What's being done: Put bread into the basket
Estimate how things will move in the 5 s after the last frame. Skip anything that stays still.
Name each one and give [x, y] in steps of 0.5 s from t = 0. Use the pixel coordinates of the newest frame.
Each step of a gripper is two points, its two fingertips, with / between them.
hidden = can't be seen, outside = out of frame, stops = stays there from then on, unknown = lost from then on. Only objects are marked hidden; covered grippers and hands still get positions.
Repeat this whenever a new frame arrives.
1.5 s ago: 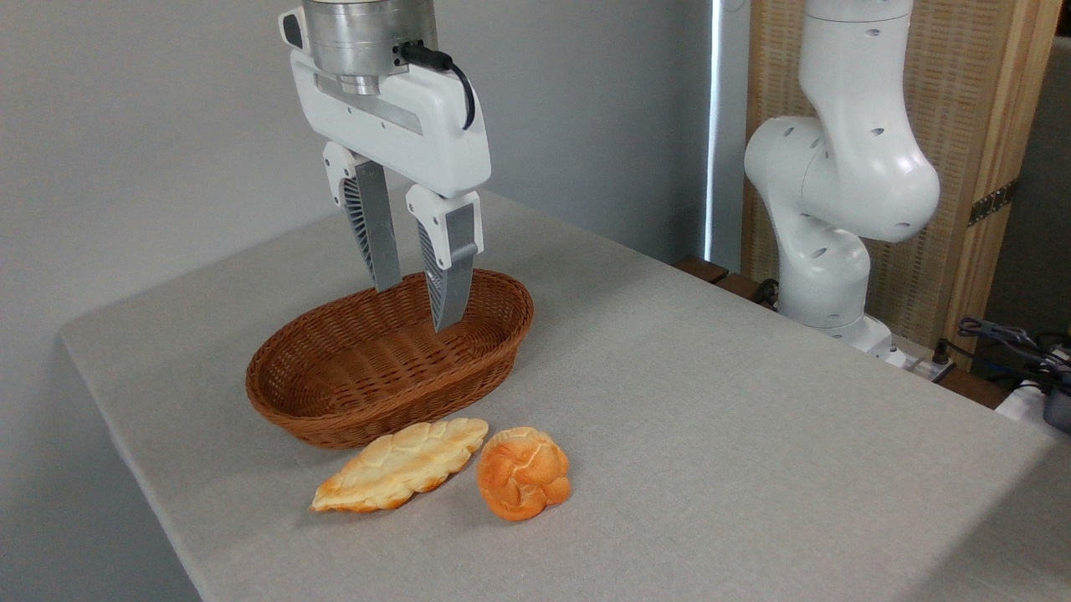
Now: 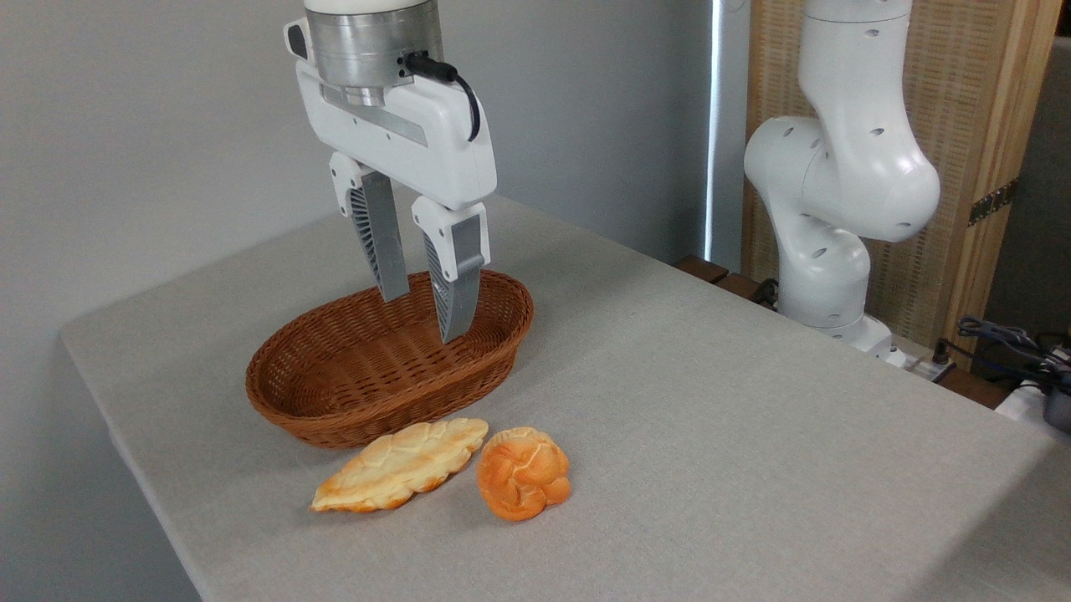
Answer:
round orange bread roll: [524, 473] [524, 473] [524, 473] [524, 473] [522, 470] [463, 420] [383, 340] [386, 354] stops
white gripper with gray fingers: [393, 299]/[447, 341] [452, 375]/[494, 416] [502, 435]/[537, 478] [504, 445]/[537, 490] [514, 460]/[527, 477] [455, 405]/[467, 422] [370, 315]/[388, 334] [363, 297]/[396, 330] [380, 316]/[435, 356] [401, 322]/[463, 366] [400, 321]/[460, 363]

